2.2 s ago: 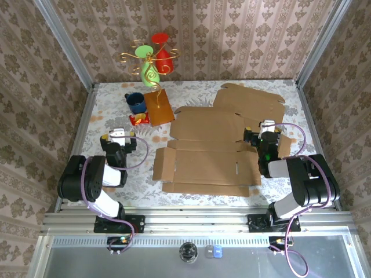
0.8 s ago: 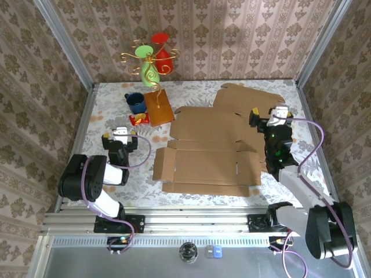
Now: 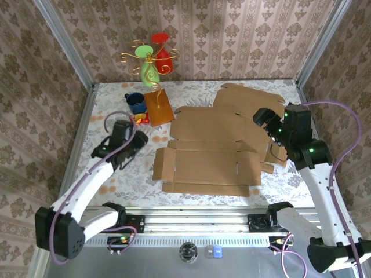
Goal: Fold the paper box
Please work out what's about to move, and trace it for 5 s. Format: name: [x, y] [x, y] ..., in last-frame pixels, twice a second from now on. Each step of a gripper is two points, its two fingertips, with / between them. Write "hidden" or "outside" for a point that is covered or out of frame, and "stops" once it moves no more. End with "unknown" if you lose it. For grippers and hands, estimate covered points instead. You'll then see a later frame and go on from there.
brown cardboard box: [208, 152] [208, 152] [208, 152] [208, 151] [213, 148] [217, 137] [219, 130] [218, 129] [217, 124] [216, 115] [216, 105]
robot's left gripper: [136, 144]/[143, 137] [158, 180]/[162, 172] [161, 181]/[164, 173] [162, 179]/[164, 174] [167, 168]/[167, 168] [177, 147]/[177, 147] [178, 147]/[178, 147] [178, 147]/[178, 147] [179, 147]/[179, 147] [177, 148]/[178, 143] [139, 125]/[143, 110]
robot's right gripper: [258, 114]/[273, 127] [238, 142]/[248, 150] [233, 145]/[241, 153] [231, 148]/[240, 156] [233, 151]/[239, 161] [227, 153]/[230, 168] [222, 155]/[224, 168] [222, 149]/[223, 154] [224, 147]/[225, 152] [224, 145]/[224, 146] [217, 98]/[217, 98]

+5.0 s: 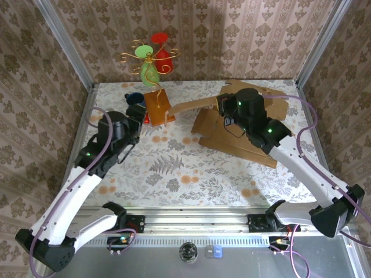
brown cardboard box: [216, 105] [205, 110] [193, 125] [187, 133] [186, 136] [187, 139] [188, 142] [188, 146] [188, 149] stops
robot's left gripper: [140, 126]/[144, 110] [108, 110]/[115, 96] [110, 95]/[120, 82] [131, 118]/[143, 107] [143, 120]/[152, 111] [149, 115]/[156, 107] [118, 130]/[123, 122] [118, 146]/[125, 139] [117, 150]/[124, 144] [123, 161]/[130, 156] [129, 158]/[138, 155]
robot's right gripper: [217, 98]/[217, 99] [209, 84]/[209, 84] [184, 97]/[184, 97] [180, 100]/[180, 101] [180, 103]/[180, 103] [188, 108]/[188, 109] [189, 108]/[189, 109] [183, 114]/[183, 114] [175, 116]/[175, 117] [172, 122]/[173, 123] [171, 120]/[172, 121]

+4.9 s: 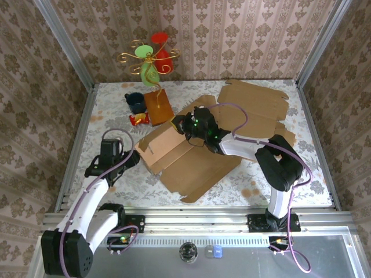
brown cardboard box: [190, 149] [191, 149] [191, 148] [193, 148] [194, 149] [196, 148] stops
robot's left gripper: [127, 159]/[136, 156] [134, 155]/[144, 153] [141, 155]/[152, 153] [146, 156]/[157, 156] [149, 157]/[160, 156] [152, 156]/[163, 155] [154, 156]/[164, 156] [157, 152]/[165, 151] [160, 148]/[161, 148] stops
robot's right gripper: [171, 121]/[171, 121] [171, 120]/[172, 120] [172, 121]/[172, 121] [172, 119]/[173, 120] [178, 123]/[178, 123] [179, 122]/[179, 122] [180, 124]/[180, 124] [181, 124]/[181, 125] [183, 123]/[183, 123] stops

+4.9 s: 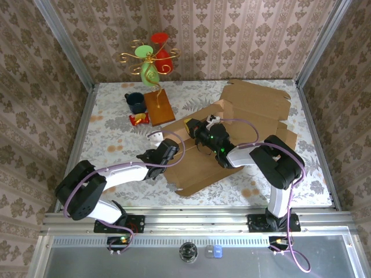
brown cardboard box: [199, 148] [198, 149] [195, 148] [195, 141] [198, 134] [200, 132] stops
robot's left gripper: [160, 146]/[162, 146] [160, 145]/[161, 145] [155, 139]/[156, 139] [155, 137]/[155, 136] [160, 128]/[161, 128] [162, 126]/[163, 126] [162, 127]/[162, 126] [162, 127]/[162, 127] stops
robot's right gripper: [185, 122]/[185, 122] [185, 120]/[185, 124] [207, 92]/[212, 105] [245, 76]/[251, 86] [232, 84]/[236, 87] [226, 82]/[229, 84] [219, 89]/[222, 90] [211, 96]/[218, 95] [207, 99]/[216, 96] [202, 101]/[212, 96] [205, 98]/[212, 94]

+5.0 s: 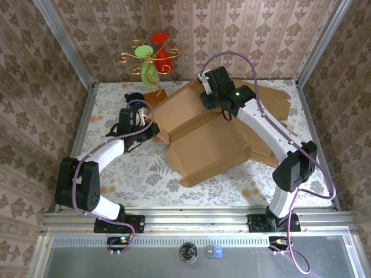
brown cardboard box: [201, 132] [201, 132] [201, 131] [201, 134] [199, 140] [200, 149] [201, 149] [201, 152] [203, 152] [210, 147] [212, 138]
robot's left gripper: [159, 129]/[160, 129] [160, 129]/[160, 129] [159, 128]/[160, 127] [159, 129]/[160, 129] [158, 131]/[160, 130] [160, 138]/[163, 137] [164, 137]/[165, 136] [161, 139]/[170, 137] [162, 139]/[176, 134] [160, 147]/[171, 139] [175, 171]/[184, 160]
robot's right gripper: [205, 98]/[212, 94] [213, 95]/[213, 94] [214, 93]/[216, 92] [213, 95]/[215, 94] [216, 101]/[217, 101] [218, 112]/[219, 112] [220, 114]/[221, 114] [222, 119]/[223, 118] [226, 120]/[227, 120] [245, 129]/[246, 129] [247, 131]/[248, 131]

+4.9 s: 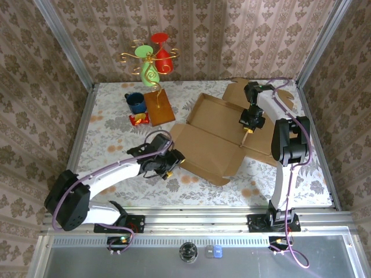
brown cardboard box: [213, 139] [208, 134] [204, 130] [195, 132] [188, 133] [183, 129] [177, 134] [178, 140] [179, 141] stops
robot's left gripper: [172, 171]/[182, 160] [180, 161]/[183, 156] [176, 146]/[176, 146] [159, 137]/[160, 137] [154, 127]/[155, 127] [154, 110]/[154, 110] [162, 108]/[163, 108] [179, 113]/[179, 114] stops
robot's right gripper: [248, 130]/[249, 131] [246, 132]/[247, 133] [243, 133]/[244, 134] [230, 147]/[231, 148] [215, 146]/[222, 158] [210, 127]/[218, 139] [216, 115]/[226, 119] [220, 106]/[228, 104] [214, 112]/[220, 104] [212, 118]/[216, 112] [210, 117]/[211, 116]

